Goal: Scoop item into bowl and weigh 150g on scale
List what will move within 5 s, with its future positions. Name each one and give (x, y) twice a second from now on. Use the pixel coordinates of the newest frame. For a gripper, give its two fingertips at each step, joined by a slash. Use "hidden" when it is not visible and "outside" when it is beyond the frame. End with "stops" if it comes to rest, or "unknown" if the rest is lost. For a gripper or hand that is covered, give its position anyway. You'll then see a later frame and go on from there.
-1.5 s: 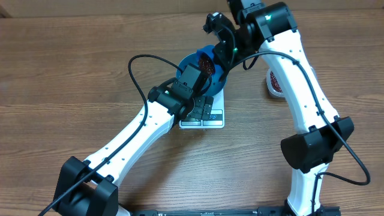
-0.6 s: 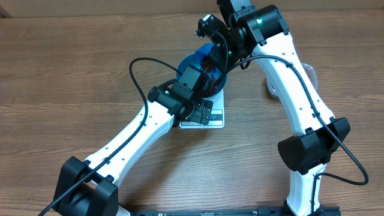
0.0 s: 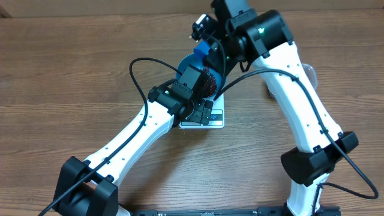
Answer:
blue measuring scoop: (206, 52) (206, 53) (205, 54) (219, 52) (267, 52) (301, 64) (300, 77) (291, 80) (296, 80) (305, 79) (309, 71)
robot's right gripper: (215, 59)/(215, 59) (215, 59)/(215, 59) (215, 58)/(215, 58) (216, 56)/(216, 56) (270, 53)/(270, 53) (307, 61)/(307, 61) (298, 78)/(298, 78) (280, 83)/(280, 83) (296, 84)/(296, 84) (311, 82)/(311, 82) (315, 79)/(315, 79)

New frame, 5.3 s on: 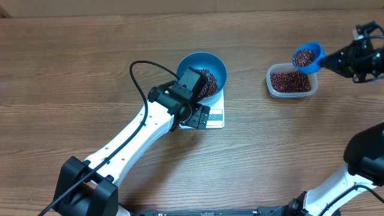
blue measuring scoop: (313, 59) (252, 52) (219, 54) (206, 54) (207, 53) (207, 56) (221, 58) (272, 61) (301, 71) (294, 82) (290, 80)
robot's right gripper: (320, 63)/(320, 63) (259, 53)/(259, 53) (224, 57)/(224, 57) (215, 59)/(215, 59) (216, 60)/(216, 60) (214, 62)/(214, 62) (223, 56)/(223, 56) (274, 60)/(274, 60) (299, 69)/(299, 69) (289, 87)/(289, 87) (287, 86)/(287, 86)

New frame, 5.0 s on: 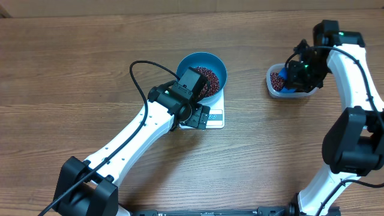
blue measuring scoop: (290, 80) (300, 79) (293, 62) (277, 47) (239, 57) (213, 60) (205, 53) (205, 53) (205, 53) (212, 52) (246, 54)
robot's right gripper: (287, 86)/(287, 86) (301, 85)/(301, 85) (307, 80)/(307, 80) (275, 54)/(275, 54) (233, 65)/(233, 65) (216, 63)/(216, 63) (213, 61)/(213, 61) (213, 61)/(213, 61) (214, 59)/(214, 59) stops

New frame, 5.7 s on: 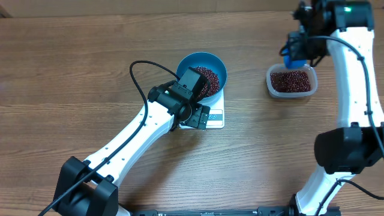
blue measuring scoop: (295, 56) (294, 77) (295, 79) (288, 66) (257, 53) (234, 49) (225, 49) (216, 48) (211, 48) (210, 48) (208, 49)
robot's right gripper: (294, 55)/(294, 55) (291, 83)/(291, 83) (288, 80)/(288, 80) (297, 70)/(297, 70) (261, 56)/(261, 56) (225, 55)/(225, 55) (222, 54)/(222, 54) (220, 55)/(220, 55) (218, 55)/(218, 55) (216, 56)/(216, 56) (215, 55)/(215, 55)

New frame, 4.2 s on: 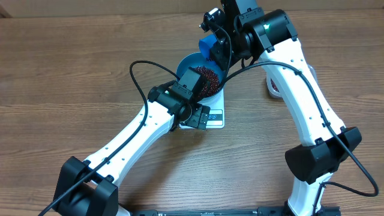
blue measuring scoop: (211, 48) (209, 48) (208, 49) (210, 49) (255, 47) (289, 56) (297, 72) (301, 77) (299, 83) stops
robot's right gripper: (218, 55)/(218, 55) (215, 55)/(215, 55) (215, 55)/(215, 55) (215, 55)/(215, 55) (260, 48)/(260, 48) (306, 53)/(306, 53) (299, 75)/(299, 75) (305, 78)/(308, 79) (299, 74)/(321, 81) (299, 68)/(325, 78) (301, 58)/(327, 67)

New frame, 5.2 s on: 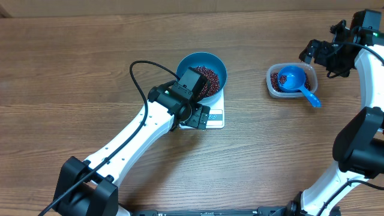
robot's right gripper: (301, 57)/(327, 67) (301, 57)/(327, 67) (301, 57)/(327, 67) (301, 57)/(327, 67) (301, 57)/(327, 67) (301, 57)/(327, 66) (303, 47)/(331, 55) (327, 31)/(363, 37) (311, 48)/(346, 52) (266, 93)/(292, 92) (261, 124)/(286, 121)

